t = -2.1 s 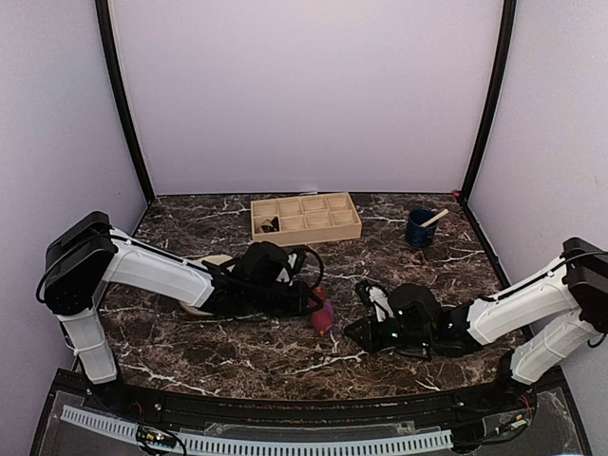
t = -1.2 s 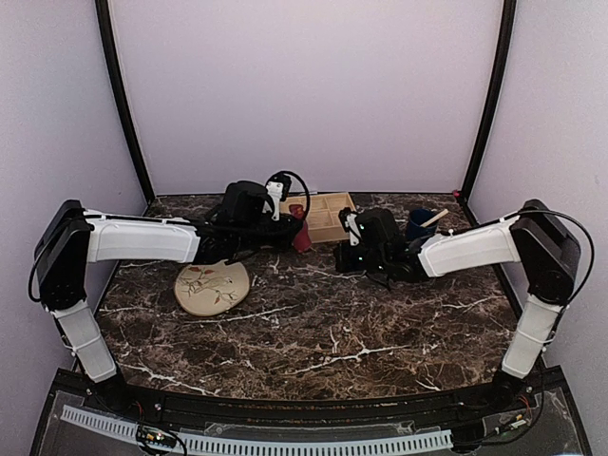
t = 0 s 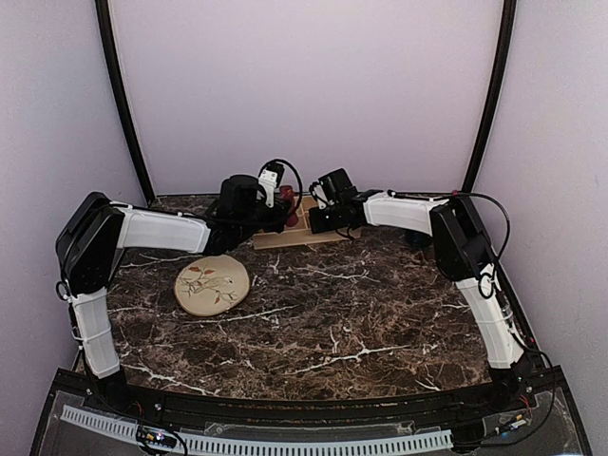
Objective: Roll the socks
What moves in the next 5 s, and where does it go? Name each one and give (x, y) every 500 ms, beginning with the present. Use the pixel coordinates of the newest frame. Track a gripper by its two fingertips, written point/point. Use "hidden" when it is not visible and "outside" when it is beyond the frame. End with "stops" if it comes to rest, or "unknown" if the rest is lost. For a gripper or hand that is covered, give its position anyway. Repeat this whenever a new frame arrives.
red and purple rolled sock: (289, 206) (288, 207) (284, 205) (277, 206) (279, 216) (289, 233) (289, 239) (289, 235) (286, 239) (288, 242) (293, 246)
wooden compartment tray: (306, 220) (306, 220) (308, 227) (315, 250) (322, 271) (325, 276) stops
robot's left gripper: (284, 202)/(288, 203) (284, 202)/(289, 204) (281, 201)/(286, 203) (271, 200)/(276, 202) (277, 209)/(281, 211) (285, 234)/(289, 236) (289, 237)/(292, 239) (284, 229)/(288, 230) (285, 235)/(288, 234) (286, 243)/(290, 242) (291, 246)/(295, 246)
robot's right gripper: (315, 224)/(315, 224) (314, 225)/(314, 225) (316, 233)/(316, 233) (318, 258)/(318, 258) (328, 289)/(328, 289) (331, 278)/(331, 278) (332, 277)/(332, 277) (335, 278)/(335, 278) stops

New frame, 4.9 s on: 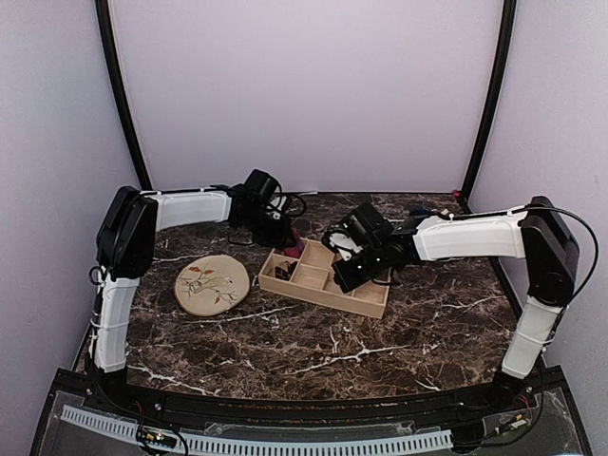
red and purple rolled sock: (293, 245) (295, 252) (295, 254) hidden hidden (297, 259) stops
wooden compartment tray: (325, 276) (328, 277) (329, 278) (329, 278) (329, 280) (333, 286) (333, 291) stops
robot's left gripper: (291, 245)/(295, 245) (292, 253)/(296, 254) (291, 257)/(295, 258) (291, 259)/(295, 261) (289, 259)/(300, 262) (288, 257)/(311, 261) (293, 249)/(315, 252) (297, 248)/(305, 249) (295, 251)/(303, 253) (292, 258)/(300, 260) (295, 234)/(306, 236)
robot's right gripper: (336, 281)/(336, 281) (339, 280)/(339, 280) (348, 283)/(348, 283) (353, 286)/(353, 286) (353, 283)/(353, 283) (354, 283)/(354, 283) (354, 283)/(354, 283) (353, 282)/(353, 282) (352, 281)/(352, 281) (352, 281)/(352, 281) (355, 275)/(359, 273)

